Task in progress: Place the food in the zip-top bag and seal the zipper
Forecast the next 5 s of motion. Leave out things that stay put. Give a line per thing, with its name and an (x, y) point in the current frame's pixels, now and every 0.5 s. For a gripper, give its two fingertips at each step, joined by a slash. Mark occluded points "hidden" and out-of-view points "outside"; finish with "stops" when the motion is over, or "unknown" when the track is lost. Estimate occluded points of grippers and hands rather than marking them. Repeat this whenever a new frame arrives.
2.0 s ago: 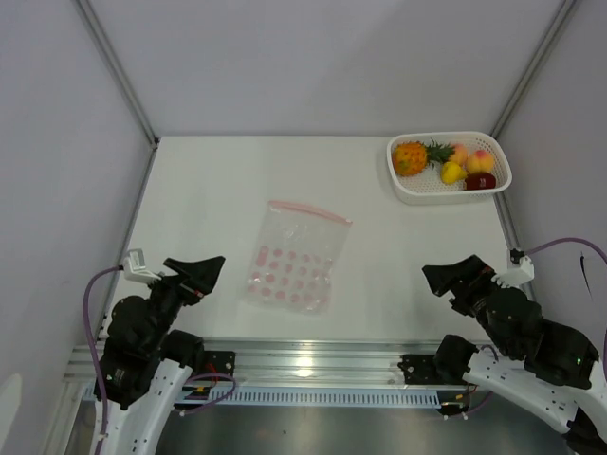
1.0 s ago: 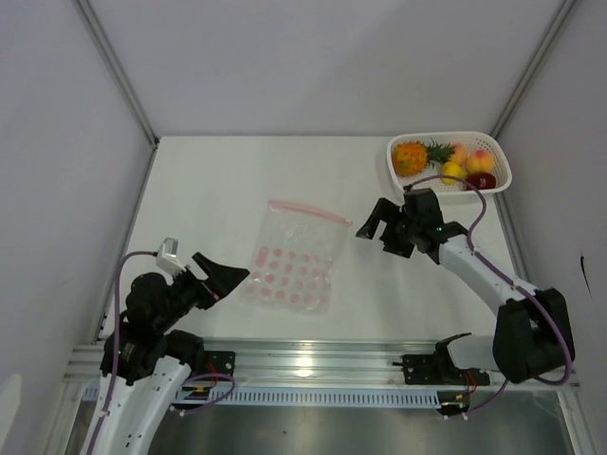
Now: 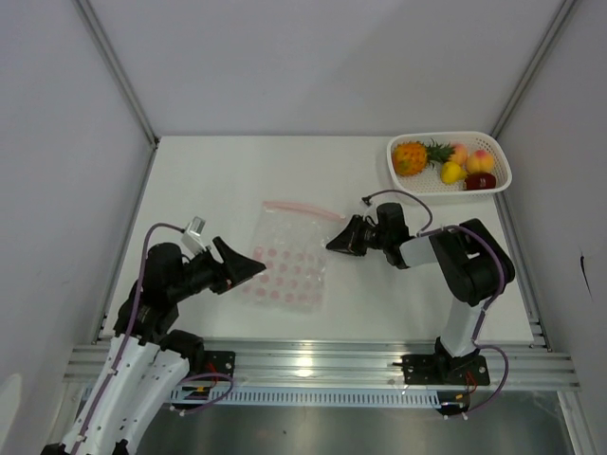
clear zip-top bag with pink dots: (293, 255) (303, 250) (310, 248) (303, 259) (298, 274) (295, 259) (290, 229) (289, 221) (289, 221) (288, 222) (279, 226)
robot's left gripper: (252, 273)/(264, 265) (257, 264)/(270, 253) (268, 230)/(280, 217) (269, 231)/(282, 219) (265, 228)/(280, 217) (275, 235)/(294, 227) (266, 235)/(285, 228) (264, 245)/(282, 239) (265, 253)/(282, 247) stops
robot's right gripper: (327, 245)/(328, 246) (321, 231)/(321, 231) (332, 219)/(332, 219) (325, 182)/(325, 182) (309, 276)/(309, 276) (308, 272)/(309, 271) (308, 277)/(336, 261) (331, 223)/(356, 223) (323, 192)/(339, 191) (321, 200)/(331, 201) (315, 208)/(320, 208)

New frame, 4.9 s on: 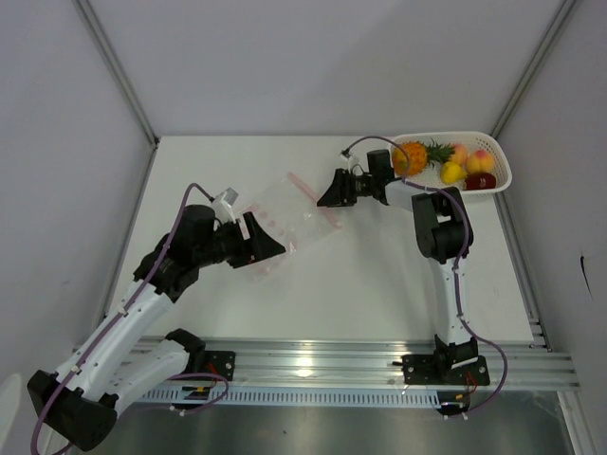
clear zip-top bag with pink dots: (284, 224) (268, 232) (263, 242) (249, 248) (249, 262) (250, 263) (253, 264) (254, 268) (256, 271) (261, 269) (269, 267)
robot's left gripper: (266, 255)/(284, 249) (266, 254)/(285, 248) (263, 253)/(283, 246) (261, 227)/(285, 221) (258, 225)/(282, 217) (266, 230)/(289, 222) (272, 235)/(296, 228) (281, 235)/(289, 233) (288, 241)/(288, 241) (291, 236)/(291, 236) (296, 234)/(296, 234)
robot's right gripper: (317, 205)/(323, 206) (306, 214)/(310, 215) (300, 226)/(300, 226) (280, 233)/(280, 233) (297, 257)/(297, 257) (293, 254)/(293, 254) (294, 255)/(294, 255) (291, 258)/(291, 258) (296, 257)/(320, 239) (315, 231)/(342, 224) (303, 243)/(319, 238)

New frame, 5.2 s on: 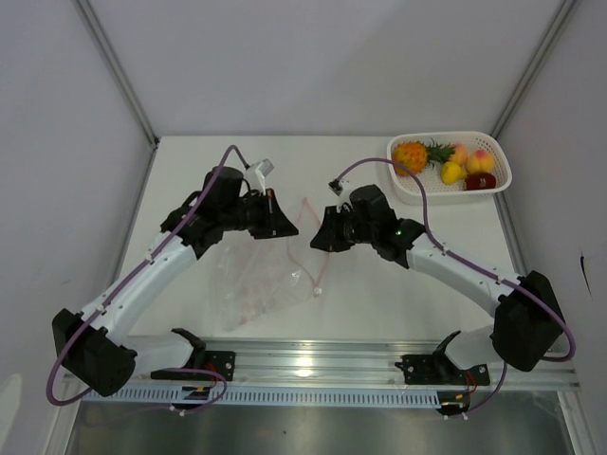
clear zip-top bag with pink dots: (272, 266) (293, 259) (289, 262) (288, 258) (286, 257) stops
yellow toy pear: (452, 173) (452, 173) (452, 173) (452, 173) (452, 173) (452, 173) (451, 174) hidden hidden hidden (436, 180)
robot's left gripper: (298, 232)/(298, 232) (291, 229)/(291, 229) (300, 222)/(300, 222) (301, 216)/(301, 216) (304, 216)/(304, 216) (308, 223)/(308, 223) stops
robot's right gripper: (312, 243)/(313, 243) (347, 226)/(347, 226) (336, 228)/(364, 224) (389, 153)/(422, 158) (403, 133)/(431, 143) (410, 138)/(429, 158) (409, 149)/(423, 172) (407, 147)/(418, 169) (410, 167)/(411, 169) (410, 154)/(424, 175) (419, 145)/(431, 168)

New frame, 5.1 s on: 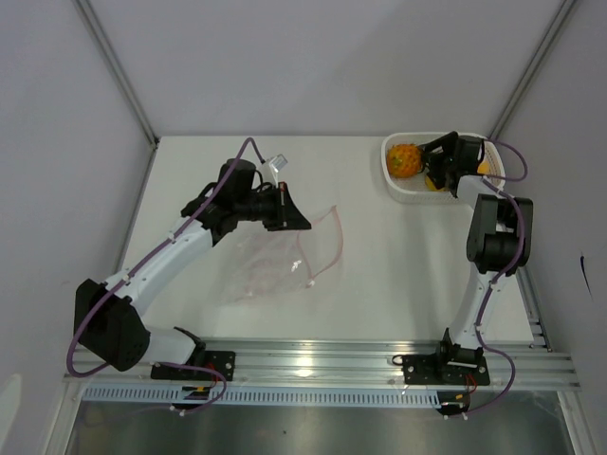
clear zip-top bag with pink dots: (283, 257) (283, 257) (285, 257) (285, 257) (288, 255) (297, 246) (299, 246) (303, 247) (307, 248) (312, 251) (318, 255)
toy pineapple: (414, 159) (414, 159) (413, 159) (414, 157) (413, 148) (389, 166) (372, 203) (369, 218) (371, 228) stops
yellow toy pear: (436, 180) (443, 182) (448, 181) hidden (450, 180) stops
robot's left gripper: (310, 226)/(310, 226) (311, 226)/(311, 226) (312, 227)/(312, 227) (312, 227)/(312, 227) (315, 224)/(315, 224) (323, 214)/(323, 214) (327, 213)/(327, 213) (335, 216)/(335, 216) (337, 218)/(337, 218) (347, 227)/(347, 227) (357, 234)/(357, 234)
robot's right gripper: (420, 148)/(429, 172) (424, 146)/(428, 173) (422, 150)/(425, 164) (422, 152)/(423, 159) (432, 123)/(435, 130) (396, 148)/(401, 151) (373, 184)/(378, 185) (377, 193)/(382, 198) (388, 207)/(392, 214) (383, 214)/(387, 221) (359, 211)/(366, 213)

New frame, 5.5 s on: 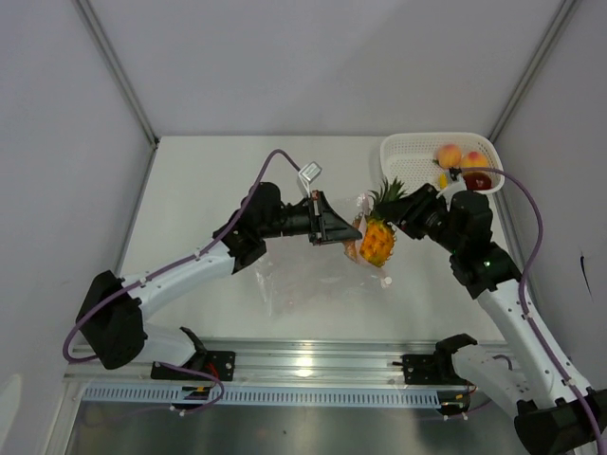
clear zip-top bag with pink dots: (322, 258) (322, 258) (321, 261) (326, 241) (332, 221) (336, 258) (335, 296) (349, 271) (370, 301) stops
toy pineapple: (376, 229) (383, 233) (390, 237) (386, 238) (385, 236) (375, 241) (362, 254) (352, 268) (351, 288) stops
robot's left gripper: (361, 235)/(361, 235) (357, 237)/(357, 237) (357, 234)/(357, 234) (362, 230)/(362, 230) (364, 244)/(364, 244) (373, 253)/(373, 253) (378, 233)/(378, 233) (363, 222)/(363, 222) (362, 228)/(362, 228) (344, 241)/(345, 241) (342, 247)/(342, 247)
robot's right gripper: (379, 206)/(384, 210) (400, 210)/(403, 216) (402, 213)/(405, 219) (373, 230)/(378, 235) (394, 214)/(398, 220) (385, 211)/(388, 217) (366, 231)/(374, 234) (361, 235)/(384, 238) (386, 237)/(413, 246) (414, 264)/(439, 291) (424, 283)/(445, 313)

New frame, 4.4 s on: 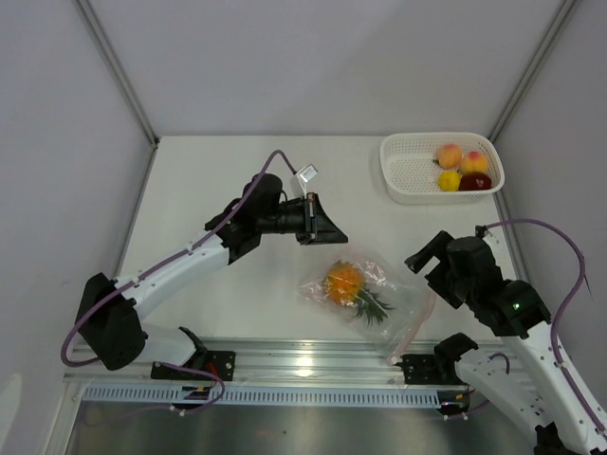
clear zip-top bag with pink dots: (370, 301) (370, 301) (367, 299) (354, 285) (348, 277) (342, 269) (339, 267) (334, 269) (337, 267) stops
toy pineapple: (354, 290) (354, 290) (352, 289) (341, 283) (336, 279) (332, 276) (329, 279) stops
robot's left gripper: (347, 240)/(347, 240) (342, 247)/(342, 246) (341, 251)/(342, 251) (338, 254)/(339, 254) (334, 244)/(343, 248) (334, 257)/(349, 262) (332, 252)/(355, 260) (333, 249)/(360, 261) (336, 247)/(363, 258) (316, 252)/(339, 263) (319, 249)/(345, 264)
robot's right gripper: (408, 260)/(435, 283) (424, 282)/(445, 312) (412, 289)/(428, 313) (408, 260)/(408, 260) (376, 219)/(376, 219) (356, 224)/(356, 224) (355, 218)/(355, 218) (346, 224)/(346, 224) (351, 225)/(351, 225) (363, 224)/(363, 224) (339, 218)/(339, 218)

